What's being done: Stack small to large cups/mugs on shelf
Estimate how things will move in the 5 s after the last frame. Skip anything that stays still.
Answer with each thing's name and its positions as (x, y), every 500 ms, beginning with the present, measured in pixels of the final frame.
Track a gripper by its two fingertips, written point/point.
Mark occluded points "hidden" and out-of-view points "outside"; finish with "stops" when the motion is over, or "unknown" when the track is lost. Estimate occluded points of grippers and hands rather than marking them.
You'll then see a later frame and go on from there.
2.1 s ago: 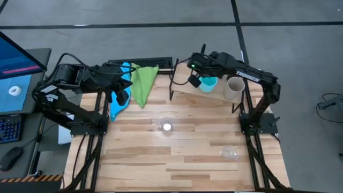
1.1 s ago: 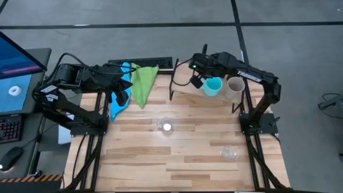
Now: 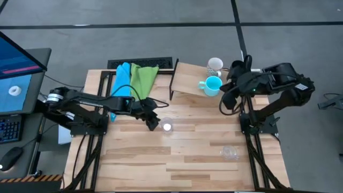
clear glass mug: (166, 125) (166, 125) (170, 126) (161, 126) (122, 124) (128, 116) (156, 84) (167, 74) (175, 70) (179, 74) (181, 77)
robot's left gripper: (157, 115)/(160, 120) (162, 118)/(165, 122) (167, 122)/(167, 122) (173, 116)/(173, 116) (123, 116)/(123, 116) (140, 105)/(140, 105) (148, 74)/(148, 74) (161, 64)/(161, 64) (175, 63)/(175, 63) (179, 70)/(179, 70) (178, 70)/(179, 71)
robot's right gripper: (220, 89)/(221, 87) (220, 94)/(221, 92) (221, 98)/(222, 97) (224, 98)/(225, 96) (224, 97)/(224, 95) (223, 95)/(224, 93) (222, 91)/(223, 89) (221, 88)/(222, 87) stops

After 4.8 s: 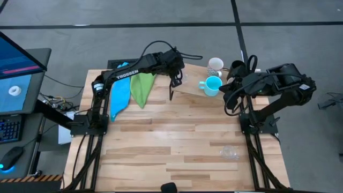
clear glass mug: (181, 77) (181, 78) (180, 79) (180, 79) (183, 78) (187, 76) (188, 76) (188, 76) (189, 75) (191, 72) (192, 70)
robot's left gripper: (179, 71)/(179, 71) (179, 67)/(181, 70) (180, 59)/(181, 62) (170, 82)/(170, 82) (175, 75)/(175, 75) (183, 69)/(183, 69) (174, 76)/(174, 76) (142, 64)/(142, 64) (137, 65)/(137, 65) stops
robot's right gripper: (219, 89)/(220, 88) (219, 89)/(220, 88) (219, 89)/(220, 88) (219, 89)/(220, 88) (219, 89)/(220, 88) (217, 84)/(218, 83) (194, 78)/(195, 78) (176, 84)/(176, 84) (180, 77)/(180, 77) (184, 74)/(184, 74) (187, 72)/(187, 72)

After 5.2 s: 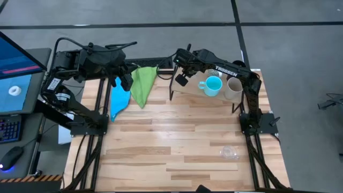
clear faceted glass mug: (229, 153) (229, 153) (229, 153) (229, 153) (229, 153) (229, 153) (229, 153) (226, 152) (209, 144) (194, 134) (190, 118)
robot's left gripper: (138, 67)/(138, 67) (138, 68)/(138, 68) (139, 69)/(139, 69) (139, 71)/(139, 71) (138, 72)/(138, 72) (138, 72)/(138, 73) (138, 72)/(138, 73) (138, 72)/(138, 73) (139, 76)/(139, 77) (151, 86)/(151, 87) (160, 89)/(161, 92)
robot's right gripper: (187, 72)/(187, 72) (201, 78)/(201, 77) (227, 125)/(227, 125) (239, 151)/(244, 149) (239, 160)/(245, 157) (237, 164)/(242, 161) (236, 161)/(240, 158) (237, 159)/(237, 159) (217, 154)/(218, 153) (201, 139)/(201, 137) (203, 121)/(204, 120)

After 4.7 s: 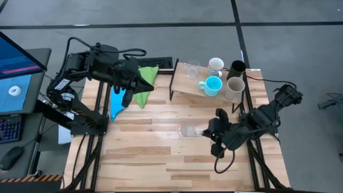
clear faceted glass mug: (191, 131) (189, 109) (184, 115) (182, 117) (180, 118) (180, 118) (179, 118) (179, 117) (183, 110) (176, 73) (136, 46)
robot's left gripper: (154, 89)/(154, 90) (167, 92)/(168, 98) (177, 98)/(177, 106) (174, 108)/(171, 119) (178, 110)/(174, 123) (180, 113)/(175, 126) (180, 114)/(176, 125) (181, 114)/(177, 125) (186, 109)/(182, 120) (187, 70)/(177, 79) (140, 34)/(115, 48)
robot's right gripper: (201, 135)/(202, 134) (199, 114)/(200, 113) (194, 118)/(194, 117) (192, 121)/(192, 120) (190, 121)/(190, 120) (187, 119)/(187, 118) (187, 119)/(187, 117) (187, 122)/(188, 115) (205, 120)/(205, 111) (223, 116)/(221, 108) (221, 117)/(219, 110)

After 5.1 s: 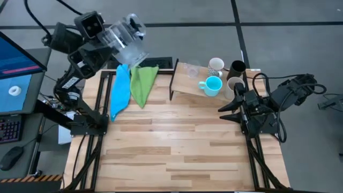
clear faceted glass mug: (126, 42) (162, 72) (183, 66) (183, 73) (182, 78) (183, 82) (186, 83) stops
robot's left gripper: (135, 32)/(110, 47) (167, 65)/(163, 85) (184, 58)/(189, 74) (181, 67)/(191, 74) (175, 75)/(186, 80) (178, 76)/(189, 81) (182, 78)/(192, 82) (182, 77)/(193, 81) (183, 77)/(193, 81) stops
robot's right gripper: (221, 117)/(219, 110) (221, 117)/(219, 110) (221, 117)/(219, 111) (221, 118)/(220, 111) (222, 119)/(221, 113) (222, 119)/(221, 113) (223, 121)/(221, 115) (224, 123)/(222, 117) (224, 124)/(222, 118) (224, 125)/(222, 118) (226, 127)/(223, 121)

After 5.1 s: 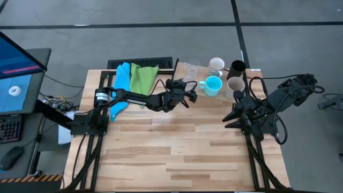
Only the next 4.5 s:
robot's left gripper: (183, 77)/(195, 83) (184, 75)/(196, 82) (186, 71)/(198, 79) (195, 64)/(208, 75) (160, 61)/(171, 78) (121, 79)/(126, 92) (119, 89)/(120, 99) (123, 95)/(123, 106) (132, 105)/(132, 115) (131, 104)/(133, 115)
robot's right gripper: (226, 127)/(223, 121) (226, 128)/(223, 122) (227, 127)/(225, 121) (234, 121)/(231, 115) (261, 75)/(259, 69) (251, 87)/(251, 82) (241, 98)/(241, 94) (233, 119)/(230, 115) (224, 126)/(222, 121) (221, 127)/(219, 122)

